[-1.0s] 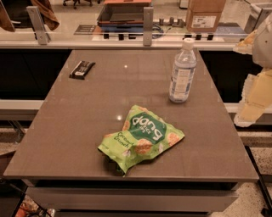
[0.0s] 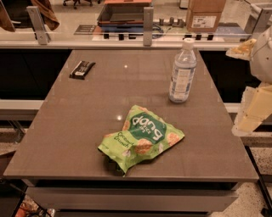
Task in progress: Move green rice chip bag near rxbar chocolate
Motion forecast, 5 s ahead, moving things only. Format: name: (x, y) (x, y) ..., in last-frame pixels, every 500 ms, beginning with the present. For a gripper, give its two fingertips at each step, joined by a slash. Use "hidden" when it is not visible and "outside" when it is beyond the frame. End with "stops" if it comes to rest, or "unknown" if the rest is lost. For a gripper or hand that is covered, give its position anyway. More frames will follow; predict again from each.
robot gripper with beige fingers: (227, 54)/(235, 134) (200, 63)/(221, 145) (170, 71)/(206, 148) (143, 83)/(191, 151) (128, 98)/(180, 158) (121, 106)/(172, 163) (116, 111)/(164, 167) (119, 126)/(149, 169) (120, 133)/(142, 168) (120, 134)/(139, 165) (120, 134)/(138, 164)

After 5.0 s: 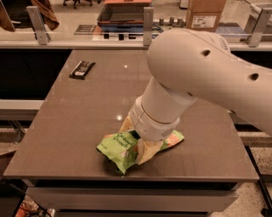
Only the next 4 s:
green rice chip bag: (139, 141) (132, 124) (123, 99) (122, 75) (118, 58) (113, 59) (114, 64) (116, 67) (116, 67)
robot gripper with beige fingers: (120, 134)/(138, 164) (115, 118)/(132, 146) (106, 94)/(125, 118) (105, 71)/(124, 92) (102, 55)/(120, 74) (99, 56)/(117, 73) (101, 61)/(117, 76) (102, 63)/(119, 78) (102, 63)/(119, 78)

